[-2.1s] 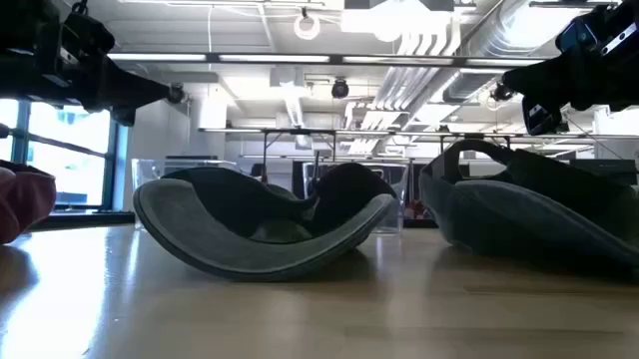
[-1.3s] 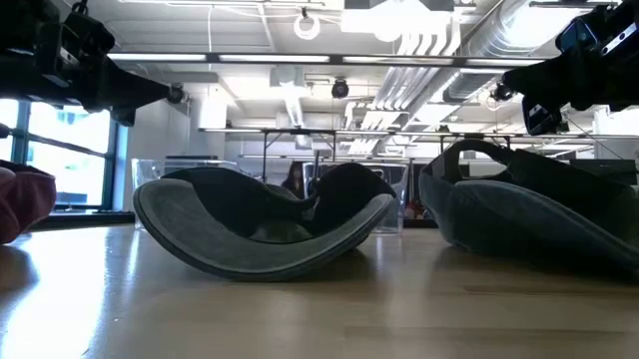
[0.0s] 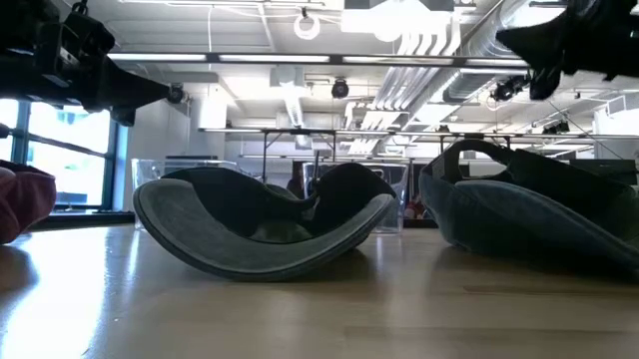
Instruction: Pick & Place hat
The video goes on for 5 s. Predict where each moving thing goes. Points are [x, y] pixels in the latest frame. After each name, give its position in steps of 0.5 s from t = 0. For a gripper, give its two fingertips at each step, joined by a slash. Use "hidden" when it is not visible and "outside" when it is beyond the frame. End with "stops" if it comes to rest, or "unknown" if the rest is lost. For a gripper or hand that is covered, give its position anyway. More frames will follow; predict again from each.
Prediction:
dark green cap: [539, 211] [539, 211] [539, 211] [539, 211] [530, 211] [495, 168] [443, 74] [404, 5] hidden hidden hidden
dark grey cap: [266, 220] [266, 220] [266, 220] [266, 220] [266, 220] [242, 217] [192, 211] [155, 206] stops
robot's left gripper: [166, 94]/[166, 94] [166, 94]/[166, 94] [166, 94]/[166, 94] [166, 94]/[166, 94] [166, 94]/[166, 94] [166, 94]/[166, 94] [166, 94]/[166, 94] [162, 87]/[162, 87] outside outside outside
robot's right gripper: [495, 33]/[495, 34] [452, 18]/[446, 29] outside/[454, 25] [509, 176]/[518, 175] [583, 243]/[580, 221] outside/[637, 93] outside outside outside outside outside

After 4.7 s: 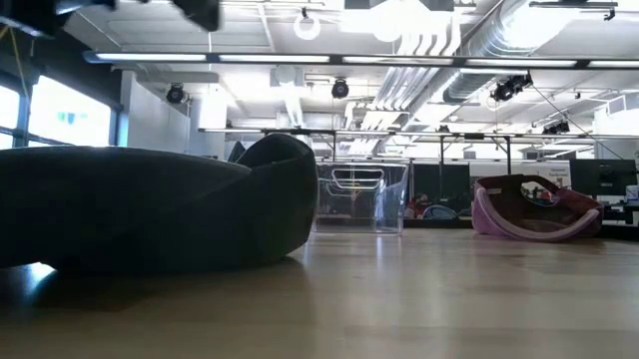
dark green cap: hidden hidden hidden [334, 68] [336, 77] [337, 81] [337, 80] [337, 81] [339, 77] [337, 68] [347, 66]
robot's left gripper: outside outside outside [272, 129]/[272, 129] [270, 140]/[270, 140] [278, 129]/[278, 129] [277, 130]/[277, 130] [277, 130]/[277, 130] [277, 135]/[277, 135] [271, 137]/[271, 137] [268, 137]/[268, 137]
robot's right gripper: outside outside outside [517, 2]/[498, 42] outside outside outside outside outside/[405, 31] outside [441, 64]/[391, 40]

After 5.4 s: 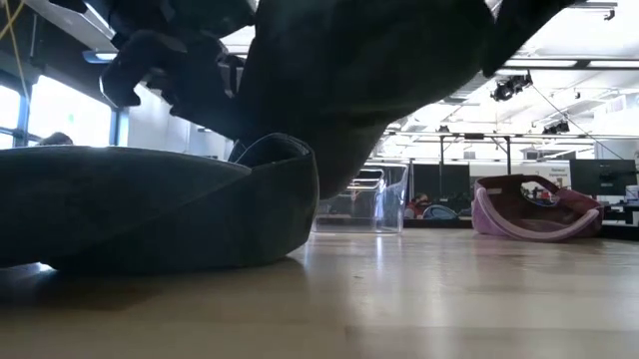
dark green cap: [354, 65] [340, 56] [349, 49] [342, 45] [362, 65] [381, 79] [363, 76] [353, 151] [353, 167] stops
robot's left gripper: [264, 144]/[264, 144] [256, 121]/[256, 121] [259, 118]/[259, 118] [265, 115]/[265, 115] [279, 101]/[279, 101] [251, 114]/[241, 136] [211, 105]/[205, 127] [217, 99]/[215, 112] [238, 100]/[236, 111] [242, 100]/[239, 110] [243, 103]/[240, 111]
robot's right gripper: [488, 72]/[463, 76] outside [504, 55]/[442, 45] outside outside/[401, 9] outside [343, 45]/[343, 45] [338, 129]/[338, 128] [335, 143]/[333, 138] [341, 108]/[341, 102] [352, 129]/[359, 127]

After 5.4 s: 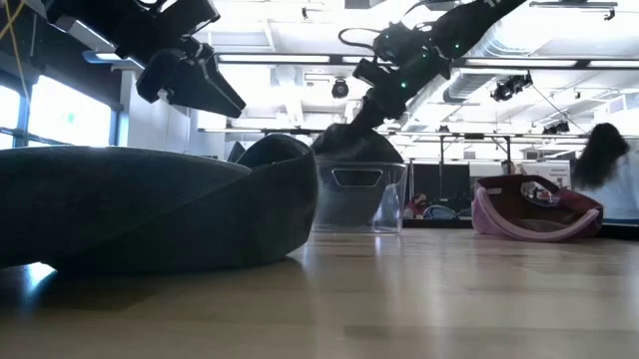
pink cap: [535, 209] [535, 209] [535, 209] [535, 209] [535, 209] [535, 209] [544, 213] [536, 182] [467, 98] [386, 15] [382, 17]
robot's left gripper: [244, 103]/[240, 111] [244, 103]/[240, 111] [244, 103]/[241, 110] [243, 104]/[240, 111] [236, 114]/[231, 122] [230, 121]/[224, 130] [230, 121]/[224, 130] [230, 119]/[226, 128] [230, 112]/[226, 121] outside outside
robot's right gripper: [345, 135]/[345, 135] [343, 131]/[342, 130] [343, 149]/[340, 142] [362, 108]/[368, 106] [443, 133]/[454, 133] [463, 183]/[493, 168] [489, 221]/[508, 204] [526, 178]/[528, 176] [491, 84]/[491, 84] outside outside

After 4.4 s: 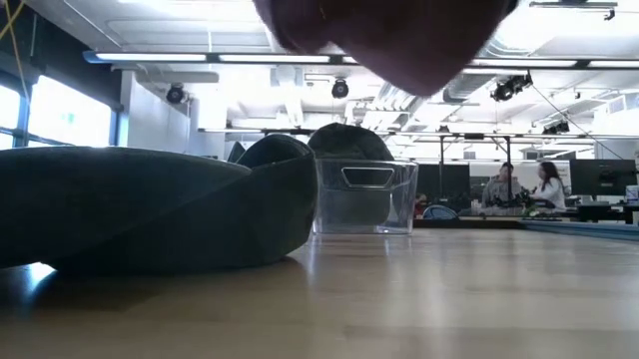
pink cap: [387, 15] [383, 16] [378, 18] [375, 17] [374, 17] [381, 21] [382, 23] [386, 27] [390, 32] [384, 34] [378, 37]
robot's left gripper: outside outside outside outside outside outside outside outside outside [297, 48]/[297, 48] outside
robot's right gripper: outside outside outside outside outside outside outside outside [434, 3]/[432, 6] [435, 1]/[433, 3] [436, 7]/[435, 9]

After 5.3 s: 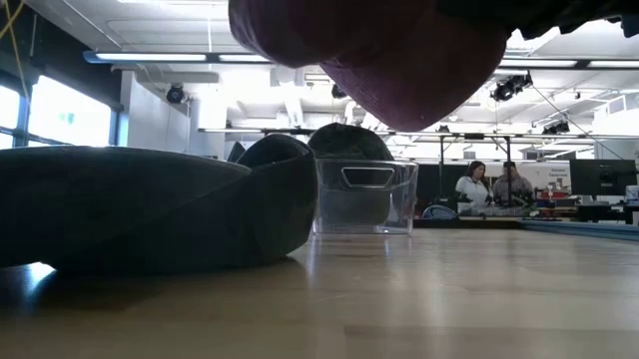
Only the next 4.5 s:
pink cap: [374, 38] [376, 42] [377, 46] [376, 48] [376, 49] [375, 49] [354, 56] [293, 78] [229, 110] [220, 163]
robot's left gripper: outside outside outside outside [337, 18]/[332, 0] [336, 8]/outside outside [272, 27]/[272, 27] [232, 92]/[232, 92] [234, 142]/[234, 142]
robot's right gripper: [438, 3]/[436, 5] [435, 19]/[434, 21] [434, 18]/[433, 20] [433, 20]/[432, 22] [432, 23]/[430, 25] [432, 22]/[430, 25] [433, 22]/[430, 26] [432, 61]/[420, 83] stops

